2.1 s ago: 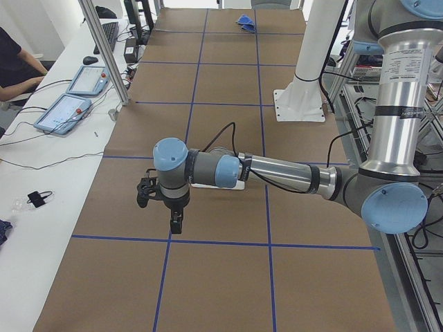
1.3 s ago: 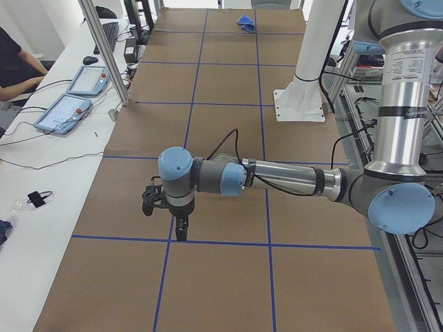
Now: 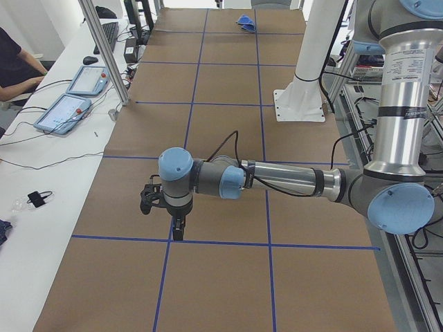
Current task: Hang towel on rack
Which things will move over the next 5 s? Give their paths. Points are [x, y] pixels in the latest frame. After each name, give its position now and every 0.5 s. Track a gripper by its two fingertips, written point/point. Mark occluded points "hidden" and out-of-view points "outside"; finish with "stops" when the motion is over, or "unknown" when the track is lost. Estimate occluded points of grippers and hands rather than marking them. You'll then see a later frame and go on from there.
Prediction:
robot's right gripper: [219, 8]/[222, 2] [219, 8]/[222, 2] [227, 10]/[229, 5] [240, 15]/[243, 10] [243, 18]/[246, 12] [245, 23]/[247, 17] [248, 25]/[250, 18] [251, 26]/[252, 19] [251, 27]/[252, 20] stops

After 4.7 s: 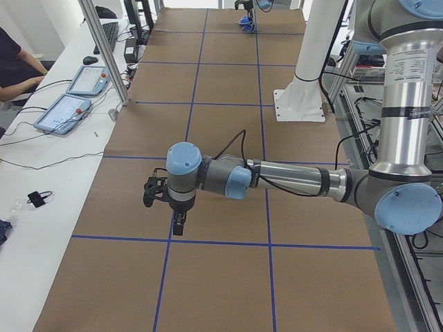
blue towel: [246, 24] [243, 24] [238, 22] [222, 16] [207, 14] [197, 14] [193, 18] [193, 27] [194, 36] [195, 37] hidden
robot's left gripper: [179, 231]/[183, 207] [177, 230]/[181, 206] [162, 216]/[165, 193] [149, 187]/[151, 167] [161, 142]/[158, 126] [181, 112]/[172, 98] [195, 95]/[183, 84] [205, 82]/[193, 72] [210, 70]/[197, 59] [215, 63]/[202, 53] [216, 62]/[203, 52]
robot's right gripper: [252, 25]/[252, 25] [251, 22]/[251, 22] [242, 16]/[242, 16] [226, 9]/[226, 9] [210, 5]/[210, 5] [199, 4]/[199, 4] [196, 11]/[196, 11] [199, 28]/[199, 28] stops

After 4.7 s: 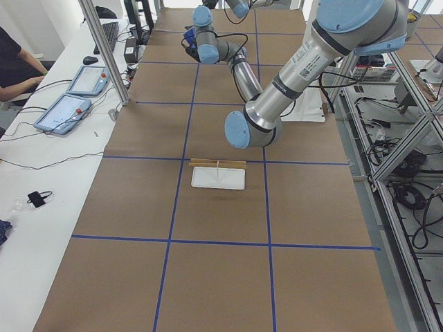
blue towel: [195, 37] hidden hidden hidden hidden hidden [224, 62] [224, 64] [224, 65] [224, 65] [217, 71]
robot's left gripper: [216, 62]/[203, 52] [215, 62]/[202, 52] [209, 63]/[196, 52] [206, 63]/[193, 52] [205, 63]/[193, 52] [205, 62]/[193, 50] [206, 61]/[195, 48] [212, 61]/[205, 47] [218, 62]/[213, 48] [216, 58]/[216, 57] [215, 57]/[215, 57]
robot's right gripper: [197, 30]/[197, 30] [200, 31]/[200, 31] [212, 41]/[212, 41] [221, 47]/[221, 47] [223, 49]/[223, 49] [229, 55]/[229, 55] [232, 55]/[232, 55] stops

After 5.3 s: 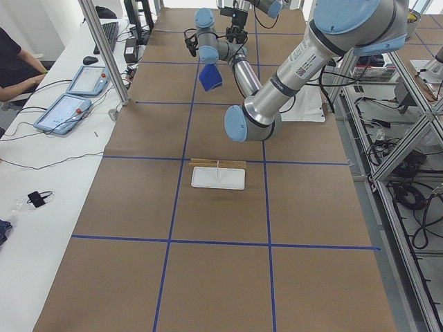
blue towel: [210, 77] [209, 84] [208, 91] [205, 105] [200, 125] [204, 138] [210, 151] [209, 156] [210, 163] stops
robot's left gripper: [210, 56]/[210, 56] [197, 59]/[197, 59] [198, 68]/[198, 68] [192, 88]/[192, 88] [187, 109]/[187, 109] [191, 118]/[191, 118] [201, 141]/[200, 141] [209, 154]/[208, 154] [212, 165]/[211, 165] [213, 174]/[212, 174] [216, 179]/[210, 176]
robot's right gripper: [235, 52]/[230, 50] [230, 43]/[221, 38] [216, 33]/[210, 25] [211, 26]/[208, 19] [210, 25]/[208, 18] [209, 26]/[207, 19] stops

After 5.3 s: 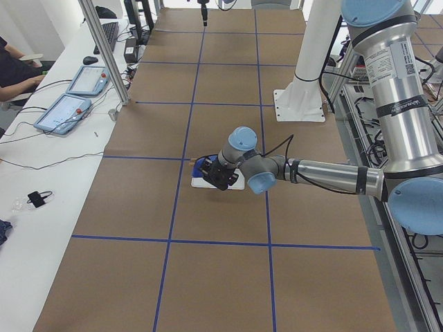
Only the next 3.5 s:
robot's left gripper: [220, 184]/[205, 175] [212, 200]/[200, 182] [201, 213]/[197, 193] [188, 222]/[192, 201] [180, 232]/[184, 211] [184, 231]/[188, 208] [187, 236]/[191, 212] [188, 237]/[192, 213]
robot's right gripper: [206, 26]/[205, 20] [205, 22]/[205, 16] [205, 16]/[207, 10] [213, 9]/[215, 5] [218, 6]/[220, 1] stops

